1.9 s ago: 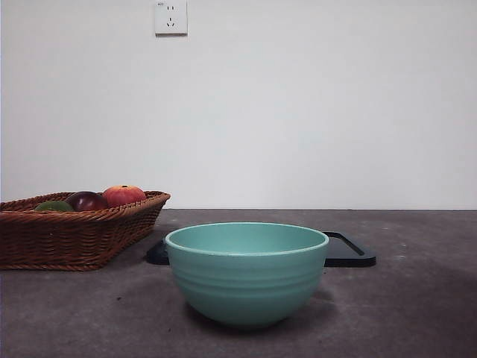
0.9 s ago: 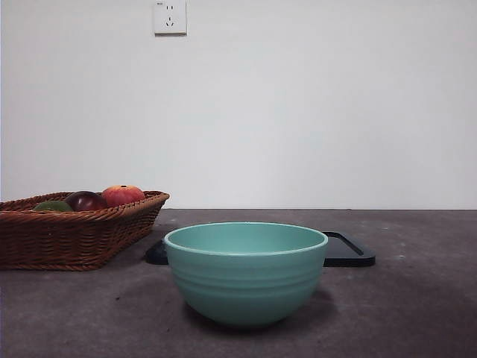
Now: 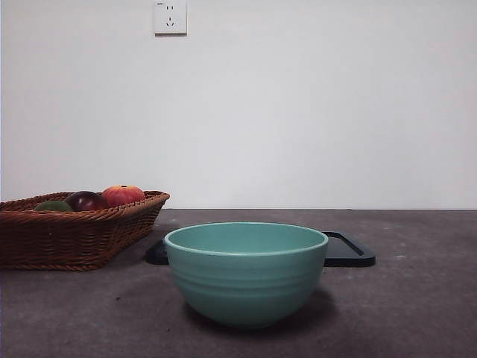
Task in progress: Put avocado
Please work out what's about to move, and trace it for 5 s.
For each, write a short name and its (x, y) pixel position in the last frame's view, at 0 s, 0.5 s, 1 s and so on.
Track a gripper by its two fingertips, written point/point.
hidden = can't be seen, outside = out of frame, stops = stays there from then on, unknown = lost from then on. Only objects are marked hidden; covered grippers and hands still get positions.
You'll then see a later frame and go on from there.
green avocado: (54, 218) (54, 218) (54, 218) (54, 218) (54, 218) (54, 218) (54, 218) (52, 218) (47, 218) (73, 153) (210, 117)
left gripper: outside outside outside outside outside outside (1, 116)/(71, 87) (17, 198)/(89, 175) (23, 223)/(75, 214) (51, 160)/(99, 158) (182, 128)/(243, 118)

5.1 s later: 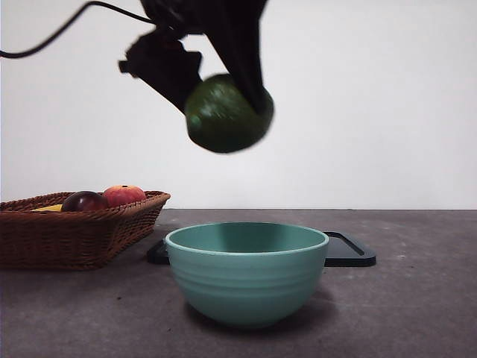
green avocado: (229, 113) (242, 232) (246, 260) (251, 269) (251, 269) (251, 269) (251, 269) (251, 269) (252, 267) (257, 218) (256, 201)
teal bowl: (247, 274) (247, 274) (247, 274) (247, 274) (247, 274) (247, 274) (247, 274) (247, 274) (249, 273) (253, 223) (253, 204)
left gripper: (200, 125)/(262, 114) (217, 244)/(276, 251) (219, 266)/(277, 272) (228, 212)/(301, 196) (179, 11)/(257, 0) outside outside outside outside outside outside
right gripper: outside outside outside outside outside outside outside (275, 166)/(357, 207) (298, 252)/(341, 264) (305, 217)/(317, 219) (293, 196)/(297, 198)

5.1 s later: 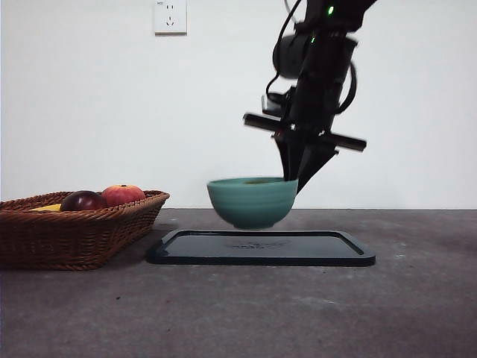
green avocado: (255, 200) (252, 220) stops
teal bowl: (253, 203) (248, 224) stops
right gripper: (289, 195)/(293, 197) (282, 217)/(292, 222) (273, 156)/(333, 165) (301, 0)/(369, 9) outside outside outside outside outside outside outside

